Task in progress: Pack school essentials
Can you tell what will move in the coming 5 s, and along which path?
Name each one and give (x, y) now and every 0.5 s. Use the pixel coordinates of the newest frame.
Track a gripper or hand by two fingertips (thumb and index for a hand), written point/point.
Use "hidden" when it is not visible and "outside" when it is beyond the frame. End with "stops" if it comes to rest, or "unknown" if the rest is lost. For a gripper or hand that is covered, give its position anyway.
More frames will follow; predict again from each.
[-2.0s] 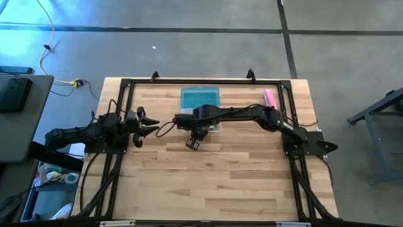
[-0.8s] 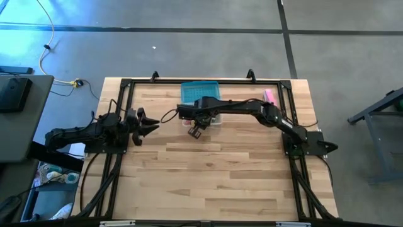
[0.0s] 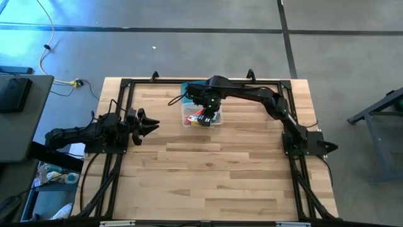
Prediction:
yellow crayon box: (197, 120) hidden hidden hidden hidden hidden (196, 108) (199, 104) (204, 110) (208, 114) (208, 114)
robot's right gripper: (209, 116)/(211, 113) (203, 126)/(205, 115) (201, 130)/(203, 118) (203, 127)/(204, 117) (204, 121)/(204, 117) (204, 119)/(205, 117) (201, 111)/(202, 109) (205, 104)/(205, 103) (210, 113)/(210, 112) (212, 113)/(212, 111) (212, 107)/(213, 104)

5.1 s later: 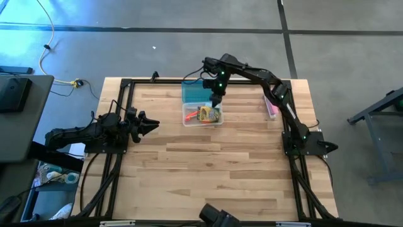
hand on the right: outside outside outside outside (230, 215)/(232, 208) (234, 202)/(237, 195) (234, 201)/(237, 194) (230, 201)/(232, 195) (229, 203)/(229, 197) (230, 207)/(231, 200) (232, 210)/(232, 202)
robot's left gripper: (159, 123)/(159, 125) (159, 123)/(159, 125) (159, 121)/(158, 124) (156, 112)/(157, 115) (168, 114)/(170, 117) (179, 115)/(182, 120) (184, 125)/(188, 130) (184, 129)/(188, 132) (184, 126)/(189, 129) stops
robot's right gripper: (213, 108)/(214, 105) (211, 115)/(212, 112) (210, 109)/(211, 107) (210, 90)/(211, 88) (213, 71)/(214, 69) (216, 60)/(219, 57) (215, 64)/(218, 61) (213, 73)/(215, 70) (213, 79)/(216, 76) (215, 80)/(217, 78) (215, 82)/(217, 79)

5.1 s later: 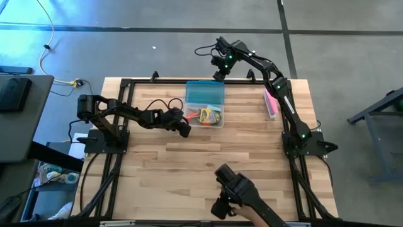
clear pencil box with blue lid: (205, 104) (206, 103) (208, 104) (208, 104) (208, 104) (208, 101) (200, 94) (199, 96) (199, 96) (199, 97) (198, 100)
yellow crayon box: (210, 117) (210, 117) (210, 116) (210, 116) (211, 116) (213, 114) (200, 109) (202, 111) stops
hand on the right: (232, 211)/(232, 203) (234, 217)/(235, 209) (231, 217)/(233, 211) (238, 215)/(238, 208) (238, 216)/(239, 209) (235, 217)/(238, 209) (231, 212)/(236, 200) (226, 211)/(228, 201) (222, 221)/(224, 213) outside outside
robot's right gripper: (215, 82)/(217, 80) (216, 81)/(218, 79) (213, 81)/(215, 78) (217, 83)/(218, 79) (219, 86)/(220, 84) (218, 81)/(218, 81) (215, 76)/(215, 76) (211, 76)/(211, 76) (209, 79)/(209, 79) (209, 81)/(209, 81) (209, 88)/(209, 88)

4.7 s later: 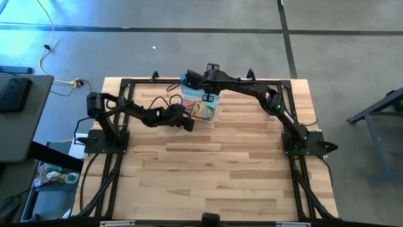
clear pencil box with blue lid: (199, 97) (197, 101) (197, 102) (196, 104) (196, 105) (196, 105) (196, 105) (196, 105) (196, 105) (196, 106) (197, 110)
robot's left gripper: (190, 119)/(194, 121) (190, 119)/(194, 121) (189, 118)/(193, 120) (190, 119)/(194, 121) (187, 123)/(191, 126) (183, 112)/(186, 116) (175, 90)/(179, 94) (172, 91)/(176, 95) (179, 97)/(182, 101) (179, 101)/(182, 105) (179, 110)/(182, 114)
robot's right gripper: (209, 83)/(209, 83) (208, 89)/(208, 89) (204, 98)/(205, 97) (201, 110)/(202, 108) (203, 104)/(204, 102) (208, 90)/(210, 89) (219, 81)/(221, 79) (209, 99)/(210, 98) (203, 107)/(205, 106) (206, 112)/(208, 111) (209, 115)/(211, 114)

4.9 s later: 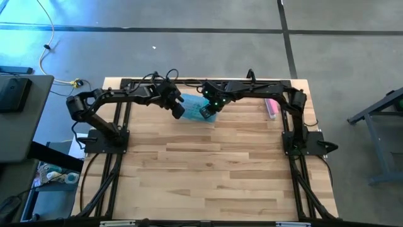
clear pencil box with blue lid: (196, 108) (201, 117) (203, 121) stops
robot's left gripper: (179, 107)/(183, 111) (181, 121)/(184, 125) (183, 126)/(185, 130) (182, 123)/(184, 127) (177, 131)/(177, 137) (166, 139)/(165, 144) (157, 141)/(157, 142) (152, 141)/(152, 141) (155, 137)/(155, 137) stops
robot's right gripper: (208, 114)/(209, 113) (214, 119)/(216, 118) (215, 124)/(217, 123) (216, 117)/(217, 116) (215, 108)/(217, 106) (216, 99)/(217, 97) (223, 95)/(224, 93) (225, 97)/(226, 95) (237, 88)/(238, 85) (248, 109)/(249, 107) (251, 131)/(251, 129)

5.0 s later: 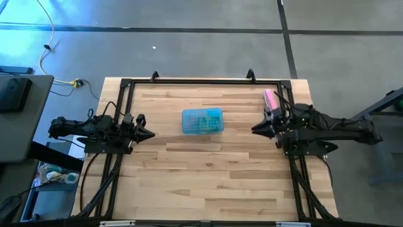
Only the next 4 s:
robot's right gripper: (251, 131)/(251, 129) (247, 138)/(246, 136) (249, 133)/(249, 131) (253, 128)/(253, 126) stops

